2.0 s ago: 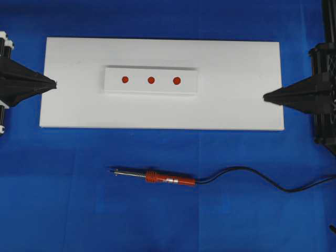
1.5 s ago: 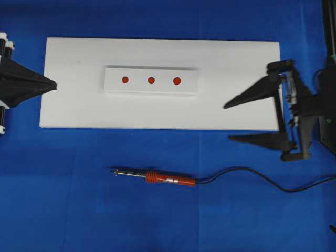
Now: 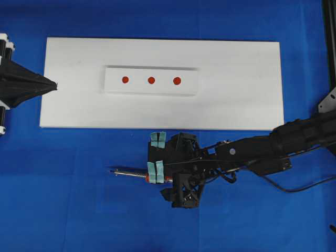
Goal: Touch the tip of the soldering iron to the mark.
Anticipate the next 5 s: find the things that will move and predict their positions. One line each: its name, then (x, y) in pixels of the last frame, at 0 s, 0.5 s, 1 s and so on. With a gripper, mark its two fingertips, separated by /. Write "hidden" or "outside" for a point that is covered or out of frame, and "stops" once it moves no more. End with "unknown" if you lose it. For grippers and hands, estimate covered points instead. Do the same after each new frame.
red-handled soldering iron: (155, 177) (154, 176) (157, 173) (165, 163) (171, 142) (176, 112) (183, 60) (188, 62) (193, 64) (197, 66) (188, 69)
robot's right gripper: (161, 195)/(165, 164) (162, 182)/(162, 178) (162, 182)/(162, 178) (173, 167)/(173, 162) (179, 157)/(179, 151) (179, 117)/(179, 112) (183, 65)/(184, 60) (183, 60)/(183, 55) (200, 67)/(201, 63) (208, 70)/(209, 66) (208, 70)/(208, 66)

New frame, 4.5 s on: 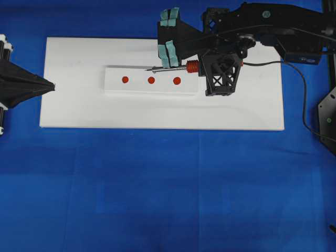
red-handled soldering iron: (197, 66) (188, 69) (178, 72) (169, 75) (170, 75) (170, 76) (170, 76) (170, 76) (171, 64) (175, 55) (192, 60)
robot's right gripper: (208, 70)/(209, 66) (208, 70)/(208, 66) (190, 74)/(190, 70) (180, 77)/(180, 73) (182, 78)/(183, 74) (182, 78)/(183, 74) (183, 78)/(183, 74) (183, 78)/(183, 74) (181, 71)/(181, 67) (184, 58)/(185, 54) (206, 64)/(207, 60)

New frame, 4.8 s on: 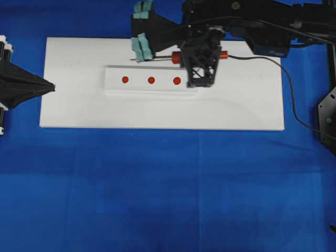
red-handled soldering iron: (181, 57) (210, 65) (209, 64) (201, 73) (196, 77) (196, 78) (196, 78) (196, 78) (195, 77) (191, 58) (198, 49)
robot's right gripper: (192, 61)/(192, 56) (222, 69)/(223, 64) (220, 68)/(221, 63) (211, 76)/(212, 71) (206, 80)/(206, 76) (205, 81)/(206, 77) (205, 80)/(206, 76) (205, 81)/(206, 77) (205, 81)/(206, 77) (204, 57)/(204, 52) (206, 51)/(207, 46)

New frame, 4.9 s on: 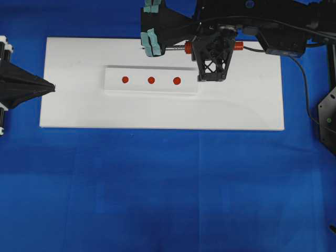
red-handled soldering iron: (193, 47) (220, 57) (230, 59) (224, 71) (223, 74) (222, 77) (222, 79) (222, 79) (221, 77) (221, 68) (223, 55)
robot's right gripper: (206, 51)/(207, 46) (230, 60)/(230, 55) (241, 63)/(242, 58) (235, 74)/(235, 69) (230, 82)/(231, 77) (231, 83)/(232, 78) (231, 83)/(232, 78) (231, 83)/(232, 78) (231, 83)/(231, 78) (231, 72)/(232, 67) (236, 57)/(237, 52)

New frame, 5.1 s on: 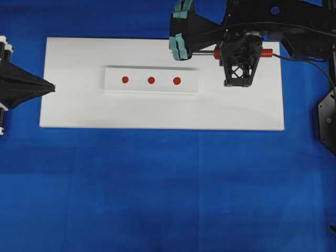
red-handled soldering iron: (223, 53) (217, 84) (223, 137) (219, 152) (188, 156) (158, 154) (151, 160) (148, 169) (147, 173) stops
robot's right gripper: (236, 57)/(237, 52) (231, 86)/(232, 81) (234, 139)/(235, 134) (232, 156)/(233, 151) (201, 156)/(201, 151) (169, 155)/(169, 150) (160, 161)/(161, 156) (154, 174)/(155, 170) (153, 177)/(153, 173) (151, 190)/(154, 161) (153, 189)/(156, 156)

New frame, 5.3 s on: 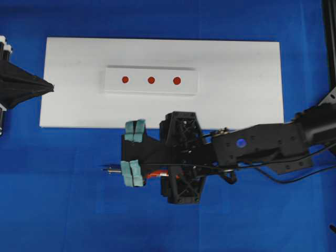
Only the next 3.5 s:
robot's right gripper: (160, 182)/(164, 144) (159, 147)/(166, 111) (159, 102)/(169, 67) (185, 97)/(194, 60) (254, 92)/(261, 54) (289, 100)/(294, 65) (288, 104)/(293, 70) (289, 104)/(293, 70)

